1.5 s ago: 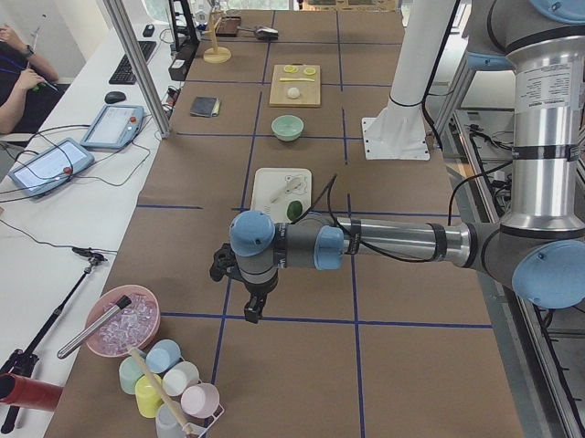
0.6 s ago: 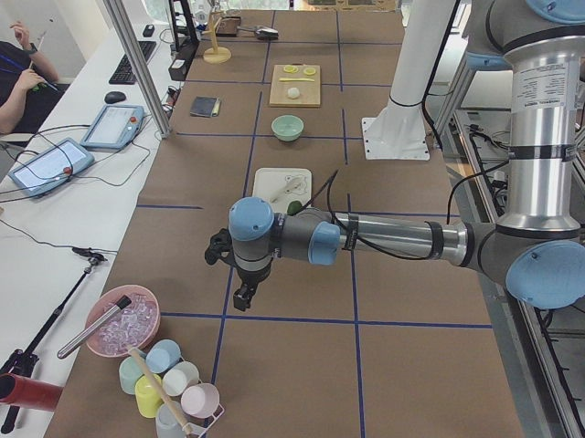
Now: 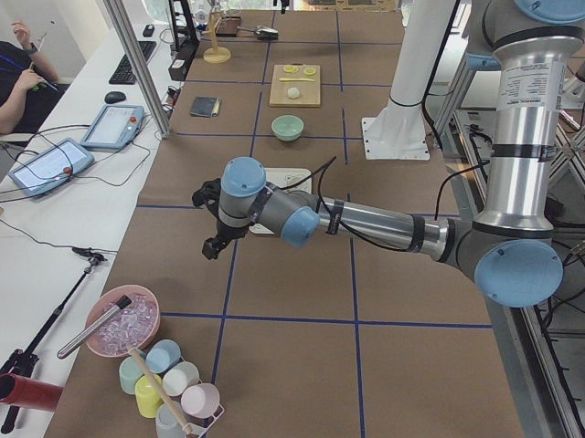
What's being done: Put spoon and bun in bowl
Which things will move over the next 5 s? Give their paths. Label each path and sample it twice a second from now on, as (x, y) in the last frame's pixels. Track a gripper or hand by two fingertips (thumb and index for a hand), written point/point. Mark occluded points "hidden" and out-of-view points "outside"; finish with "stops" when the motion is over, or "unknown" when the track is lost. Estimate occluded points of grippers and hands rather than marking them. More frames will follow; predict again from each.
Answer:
white spoon: (286, 189) (286, 189) (286, 189) (286, 189) (286, 189) (286, 189) (286, 189) (286, 187) (282, 165) (279, 145) (282, 137)
hand on the left: (15, 29)/(13, 24) (18, 25)/(17, 17) (21, 21)/(22, 11) (15, 25)/(15, 17) (6, 32)/(4, 27) stops
robot's left gripper: (215, 257)/(240, 238) (206, 202)/(228, 184) (234, 171)/(248, 151) (268, 180)/(266, 160) (280, 185)/(272, 173) (280, 196)/(273, 185) (278, 197)/(273, 189) (275, 192)/(274, 191) (273, 173)/(272, 172) (268, 148)/(267, 147) (272, 134)/(271, 134)

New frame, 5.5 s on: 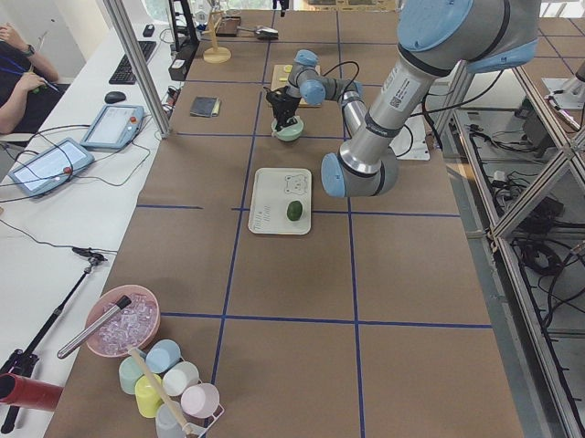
hand on the left: (3, 30)/(1, 26) (2, 31)/(0, 27) (2, 31)/(0, 27) (6, 31)/(4, 27) (9, 31)/(7, 26) (17, 28)/(16, 20) (28, 23)/(28, 11) (43, 24)/(45, 11) (60, 29)/(64, 16) (70, 32)/(74, 20) (42, 30)/(41, 20)
robot's left gripper: (278, 132)/(277, 131) (282, 133)/(275, 125) (286, 131)/(281, 116) (262, 140)/(268, 126) (214, 199)/(234, 184) (229, 292)/(247, 264) (262, 325)/(273, 291) stops
robot's right gripper: (282, 18)/(275, 11) (282, 18)/(275, 11) (279, 16)/(273, 9) (278, 20)/(273, 15) (277, 38)/(275, 33) (284, 59)/(282, 52) (290, 76)/(288, 67) (293, 91)/(290, 81) (294, 96)/(291, 87) (293, 95)/(292, 91) (290, 95)/(290, 94)

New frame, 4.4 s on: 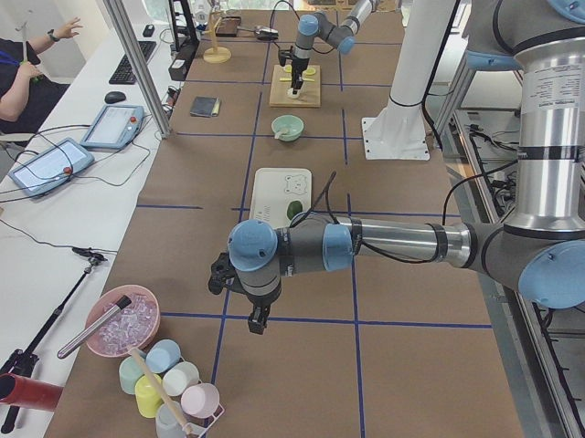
round white bun: (293, 92) (289, 98) (284, 105) (288, 120) (293, 128) stops
hand on the left: (75, 33)/(80, 20) (46, 30)/(46, 20) (17, 28)/(13, 20) (4, 30)/(2, 25) stops
hand on the right: (35, 67)/(42, 74) (38, 73)/(45, 80) (41, 79)/(49, 85) stops
robot's right gripper: (293, 96)/(292, 90) (291, 94)/(291, 93) (284, 102)/(284, 101) (283, 119)/(283, 117) (283, 123)/(283, 113) (273, 100)/(271, 87) (266, 53)/(260, 43) (278, 15)/(273, 7) (298, 7)/outside stops

